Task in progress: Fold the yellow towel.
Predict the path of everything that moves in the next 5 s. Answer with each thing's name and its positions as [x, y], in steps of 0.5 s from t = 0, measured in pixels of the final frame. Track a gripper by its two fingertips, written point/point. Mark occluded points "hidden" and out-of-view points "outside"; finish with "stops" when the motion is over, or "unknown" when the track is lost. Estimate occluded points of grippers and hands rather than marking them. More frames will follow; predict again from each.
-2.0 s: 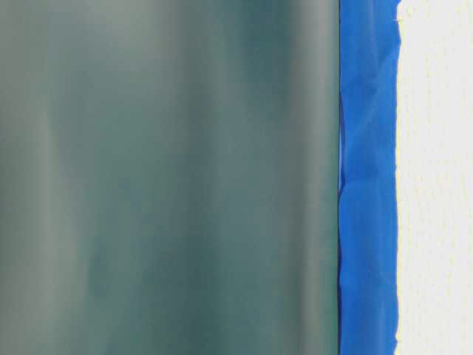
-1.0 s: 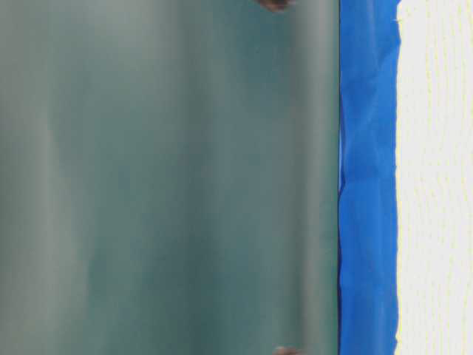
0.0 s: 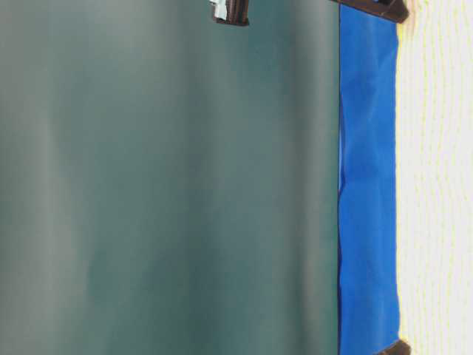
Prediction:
yellow checked towel: [442, 177] [434, 178] [426, 179] [425, 177] [451, 170] [468, 154] [469, 164] [469, 164] [469, 164] [468, 169] [466, 179]
left gripper: [401, 340]/[409, 347] [375, 341]/[383, 348] [348, 341]/[357, 348] [355, 347]/[363, 354] outside outside outside outside outside outside outside
right gripper: [402, 21]/[408, 15] [378, 23]/[385, 17] [355, 25]/[362, 19] [354, 16]/[361, 10] outside outside outside outside outside outside outside

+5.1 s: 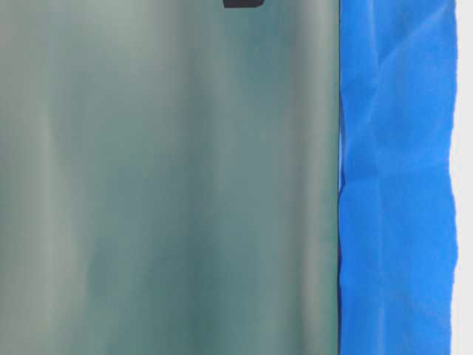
yellow checked towel: [466, 181] [453, 170] [393, 173] [392, 177] [372, 210] [395, 87] [377, 37] [390, 71] [403, 106] [416, 141] [422, 154]
left gripper: outside outside outside [336, 354]/[339, 354] [349, 273]/[359, 283] [358, 50]/[367, 57] [314, 0]/[333, 0] [367, 47]/[379, 50] [420, 94]/[426, 100] [472, 141]/[472, 150] [470, 159]/[472, 172]
right gripper: outside outside outside [298, 21]/[304, 14] [267, 76]/[273, 70] [254, 102]/[260, 96] [272, 95]/[278, 89] [288, 117]/[294, 112] [305, 140]/[309, 135] [321, 163]/[325, 158] [326, 170]/[331, 166]

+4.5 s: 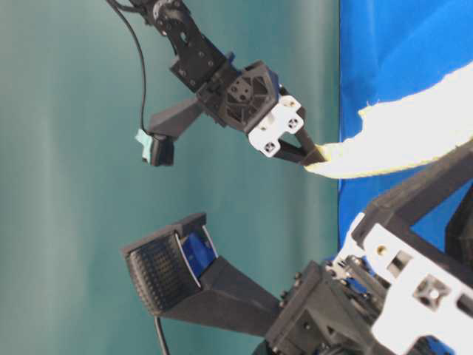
yellow checked towel: [416, 141] [422, 154] [426, 164] [426, 164] [426, 164] [426, 164] [426, 164] [425, 165] [424, 165] [417, 165] [410, 164]
left gripper: [472, 141]/[472, 149] [470, 158]/[472, 171] [430, 188]/[439, 205] [310, 238]/[325, 255] [284, 243]/[294, 251] [302, 227]/[310, 233] [351, 213]/[356, 218] [365, 210]/[369, 214] [369, 209]/[373, 214] [352, 209]/[356, 213] [337, 207]/[341, 211]
right gripper: [321, 163]/[325, 158] [326, 170]/[331, 166] [316, 169]/[321, 164] [264, 123]/[271, 118] [251, 85]/[260, 79] [281, 95]/[289, 89] [345, 118]/[351, 114] [363, 123]/[368, 118] [369, 122]/[373, 116] [348, 122]/[352, 116] [331, 118]/[336, 113]

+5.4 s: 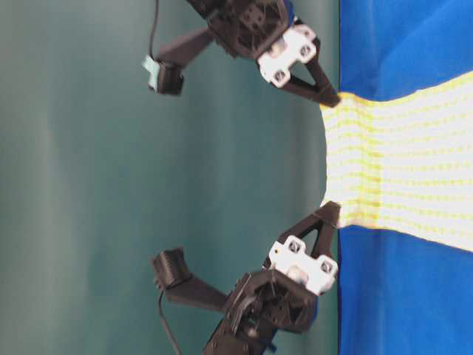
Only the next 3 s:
yellow checked towel: [409, 162] [409, 158] [428, 150] [450, 151] [454, 154] stops
left gripper: [334, 203]/[340, 206] [370, 218]/[377, 223] [410, 225]/[421, 231] [463, 239]/[465, 248] [472, 243]/[472, 255] [456, 251]/[463, 280] [384, 281]/[423, 319]
right gripper: [334, 106]/[340, 100] [352, 79]/[360, 72] [390, 61]/[399, 54] [448, 49]/[457, 38] [466, 48]/[472, 36] [443, 46]/[457, 26] [362, 36]/[389, 5]

